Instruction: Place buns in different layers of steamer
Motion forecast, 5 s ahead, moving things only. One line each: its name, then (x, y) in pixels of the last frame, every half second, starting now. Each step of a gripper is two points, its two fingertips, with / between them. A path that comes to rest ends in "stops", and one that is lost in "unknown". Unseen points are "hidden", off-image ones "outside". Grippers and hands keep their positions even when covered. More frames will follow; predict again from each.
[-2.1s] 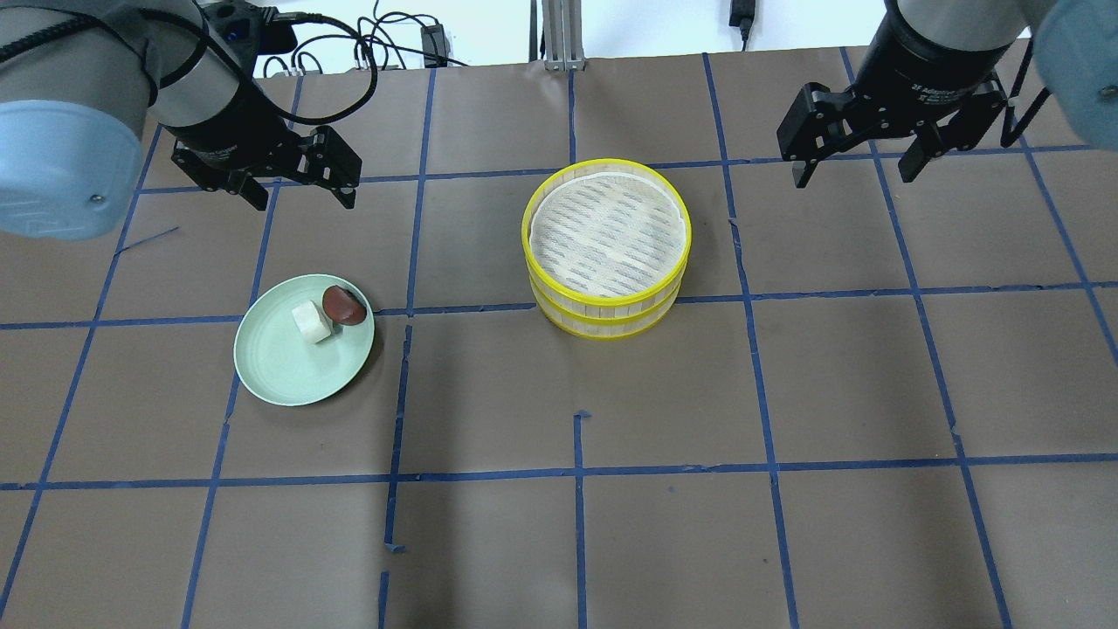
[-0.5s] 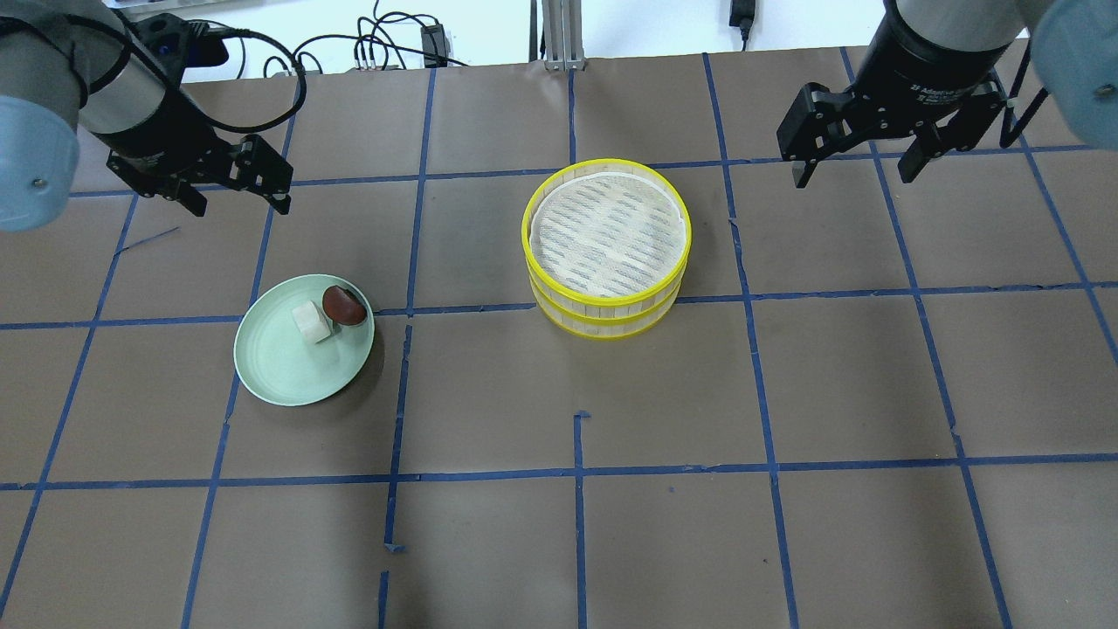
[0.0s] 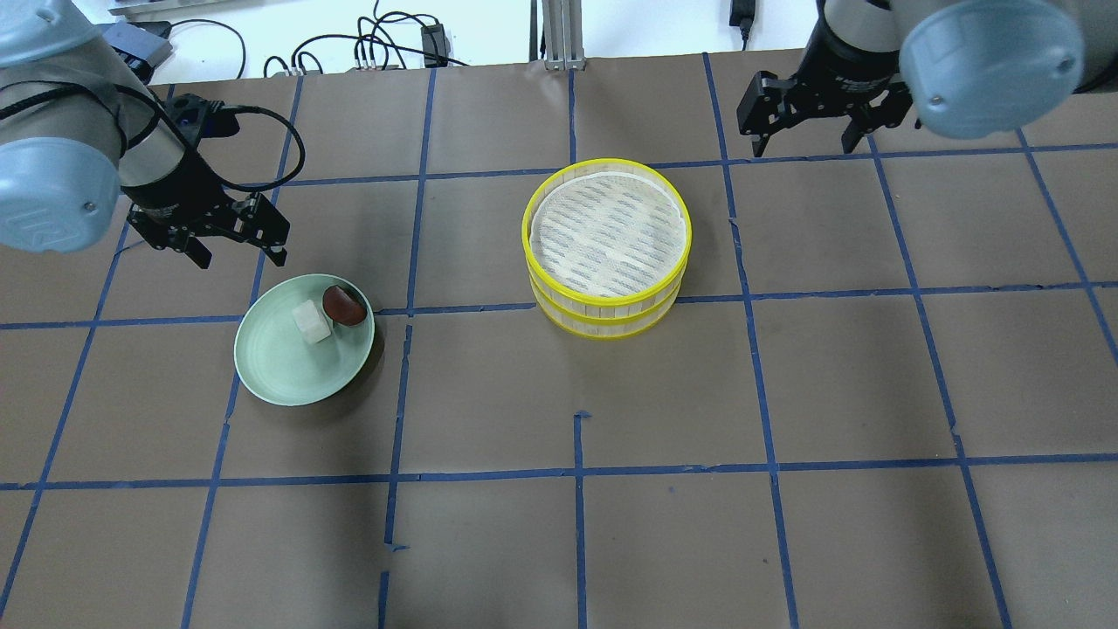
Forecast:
yellow steamer tier with cloth liner: (606, 239) (606, 239) (604, 233) (598, 215) (593, 198) (687, 165) (803, 176) (860, 206) stops
yellow slatted steamer tier: (604, 262) (604, 262) (603, 259) (598, 251) (593, 242) stops
white bun: (311, 321) (311, 321) (311, 321) (311, 321) (311, 320) (298, 316) (294, 313) (298, 313) (297, 313) (295, 307) (288, 284)
robot's left gripper: (212, 264)/(281, 262) (248, 277)/(310, 273) (273, 304)/(331, 299) (280, 312)/(332, 307) (299, 309)/(316, 308) (295, 275)/(296, 275) (304, 272)/(311, 271) (271, 297)/(325, 297) (254, 307)/(310, 306) (267, 318)/(313, 317) (283, 306)/(294, 305)
robot's right gripper: (758, 151)/(839, 149) (685, 185)/(753, 185) (644, 206)/(707, 211) (639, 216)/(693, 220) (669, 206)/(677, 206) (770, 168)/(777, 169) (916, 173)/(924, 173) (941, 198)/(948, 198) stops

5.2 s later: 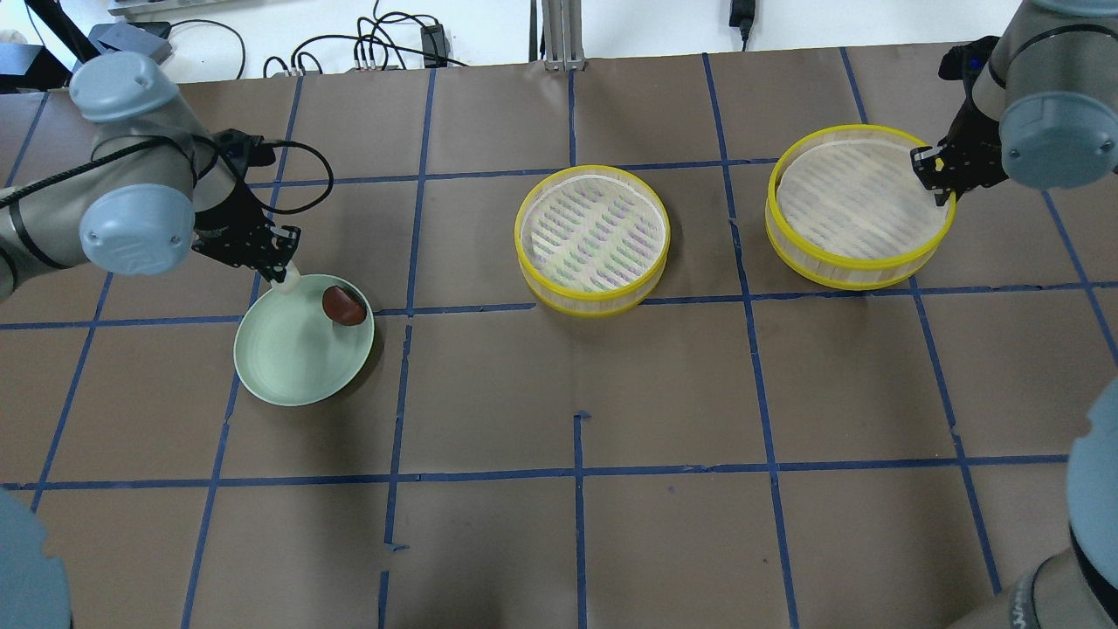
yellow steamer tier with cloth liner: (860, 206) (860, 206) (860, 206) (860, 206) (841, 187) (736, 172) (630, 184) (614, 198) (599, 212) (595, 215) (590, 216)
white bun: (285, 274) (367, 220) (523, 213) (566, 246) (559, 263) (559, 266) (559, 266) hidden hidden hidden hidden
brown bun: (344, 306) (344, 306) (344, 306) (344, 306) (344, 306) (344, 306) (343, 306) (339, 308) (334, 309) (336, 268) (379, 207)
robot's left gripper: (277, 277)/(283, 277) (350, 220)/(354, 219) (516, 209)/(520, 208) (547, 225)/(575, 211) (488, 211)/(548, 191) (372, 210)/(433, 202) (317, 283)/(376, 280) (314, 300)/(370, 297) (318, 309)/(349, 308) (326, 265)/(334, 265) (382, 194)/(388, 193)
robot's right gripper: (941, 199)/(948, 198) (941, 199)/(948, 199) (940, 200)/(947, 200) (940, 200)/(947, 200) (934, 185)/(942, 185) (815, 180)/(822, 181) (685, 222)/(691, 225) (659, 244)/(665, 246) stops

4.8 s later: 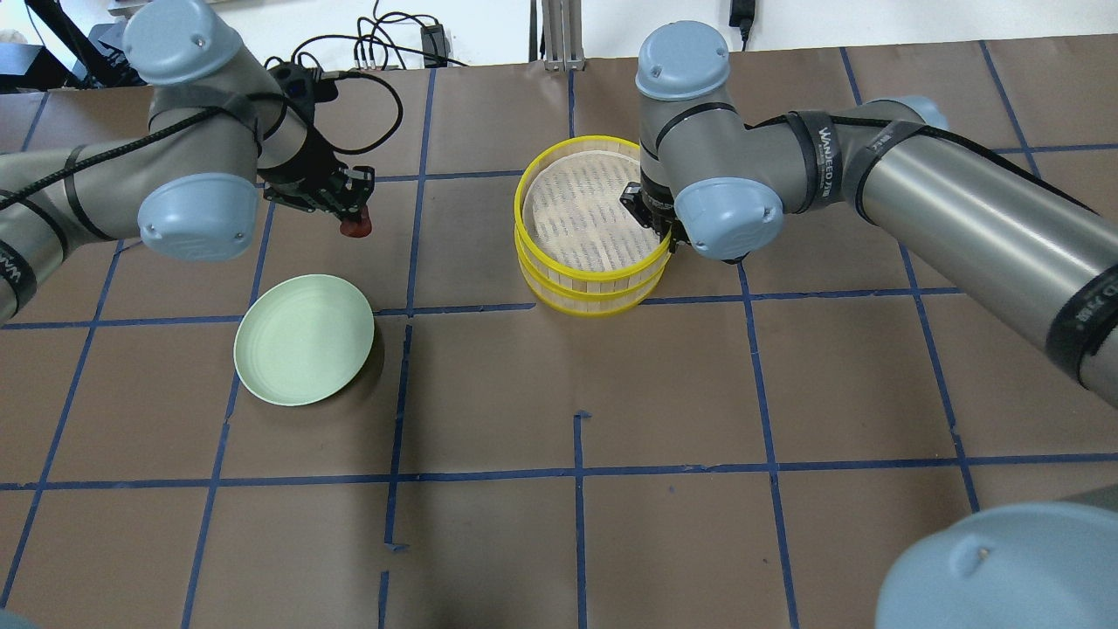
brown bun: (355, 222) (411, 187) (429, 177) (461, 168) (523, 182) (535, 209) (553, 220) stops
robot's left gripper: (350, 218)/(356, 217) (407, 182)/(413, 181) (415, 168)/(421, 167) (453, 164)/(458, 163) (545, 179)/(552, 176) (531, 195)/(585, 165) (513, 181)/(577, 151) (375, 189)/(444, 171) (255, 245)/(338, 232) (244, 250)/(329, 238) (246, 252)/(331, 240)
robot's right gripper: (668, 243)/(674, 246) (658, 245)/(664, 247) (654, 242)/(674, 251) (730, 179)/(802, 206) (812, 179)/(918, 204) (795, 239)/(899, 249) (794, 266)/(893, 265) (802, 267)/(902, 263) stops

